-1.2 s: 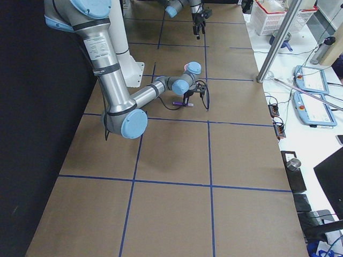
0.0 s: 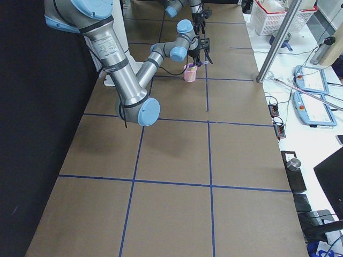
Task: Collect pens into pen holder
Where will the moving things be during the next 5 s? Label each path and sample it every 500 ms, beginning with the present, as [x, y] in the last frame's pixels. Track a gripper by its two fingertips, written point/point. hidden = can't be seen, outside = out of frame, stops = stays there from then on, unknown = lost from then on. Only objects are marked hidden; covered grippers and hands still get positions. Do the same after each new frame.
purple pen: [199, 64] [196, 61] [194, 59] [194, 63] [191, 70] hidden hidden hidden hidden hidden hidden
robot's left gripper: [204, 35]/[199, 40] [204, 35]/[199, 40] [204, 34]/[200, 39] [204, 34]/[200, 39] [204, 34]/[200, 40] [204, 34]/[200, 39] [204, 27]/[201, 33] [204, 17]/[202, 22] [206, 1]/[203, 6] outside outside
robot's right gripper: [200, 64]/[199, 66] [197, 57]/[197, 60] [195, 58]/[195, 60] [197, 61]/[197, 63] [196, 61]/[196, 67] [196, 55]/[196, 65] [204, 63]/[204, 73] [209, 80]/[211, 91] [209, 104]/[212, 116] [207, 137]/[212, 153] [199, 163]/[203, 182]

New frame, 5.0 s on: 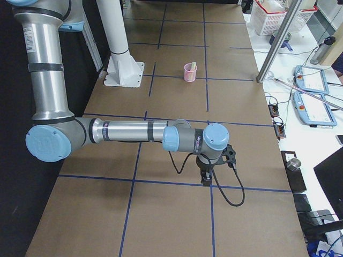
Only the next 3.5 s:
robot's right gripper: [199, 163]/[203, 182] [190, 170]/[193, 190] [192, 164]/[196, 183] [190, 163]/[194, 181] [185, 166]/[188, 184] [186, 164]/[189, 182] [185, 165]/[188, 184] [185, 166]/[188, 185]

